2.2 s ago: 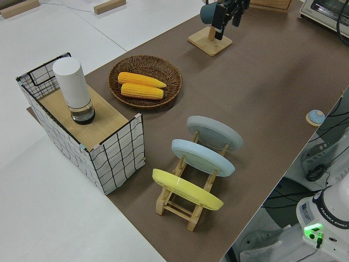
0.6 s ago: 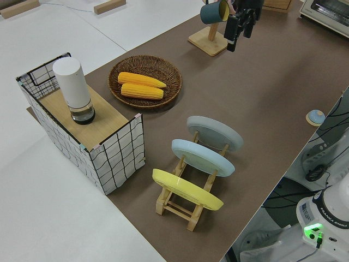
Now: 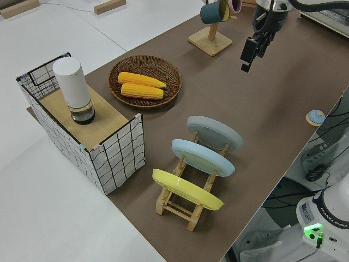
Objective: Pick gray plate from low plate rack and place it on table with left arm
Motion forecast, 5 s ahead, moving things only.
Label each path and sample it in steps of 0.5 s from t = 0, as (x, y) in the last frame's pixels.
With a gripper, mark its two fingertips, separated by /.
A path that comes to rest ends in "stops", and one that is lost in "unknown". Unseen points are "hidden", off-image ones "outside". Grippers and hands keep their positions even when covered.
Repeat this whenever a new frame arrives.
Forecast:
gray plate: (215, 133) (215, 133) (215, 133) (215, 133) (215, 133) (215, 133) (215, 133) (216, 131) (220, 121) (229, 108) (241, 95)
black robot gripper: (245, 71)/(260, 56) (233, 86)/(250, 69) (222, 102)/(240, 84) (214, 120)/(230, 100) (206, 137)/(221, 116) (206, 135)/(217, 120) (206, 133)/(212, 124) (206, 129)/(209, 124) (209, 118)/(213, 114) (216, 106)/(220, 102) (226, 94)/(230, 90)

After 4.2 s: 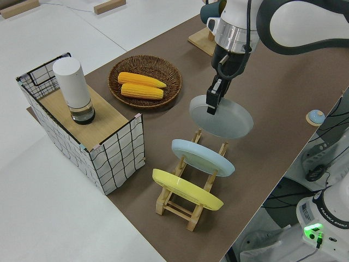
gray plate: (221, 117) (234, 103) (246, 89) (251, 88) (251, 94) (251, 100) hidden hidden hidden hidden (244, 109)
black robot gripper: (210, 114)/(214, 109) (220, 101)/(224, 97) (230, 89)/(234, 85) (234, 88)/(237, 84) (233, 96)/(235, 91) (232, 103)/(234, 98) (231, 111)/(232, 106) (231, 112)/(232, 106) (229, 112)/(233, 101) (228, 112)/(234, 96) (226, 107)/(235, 88)

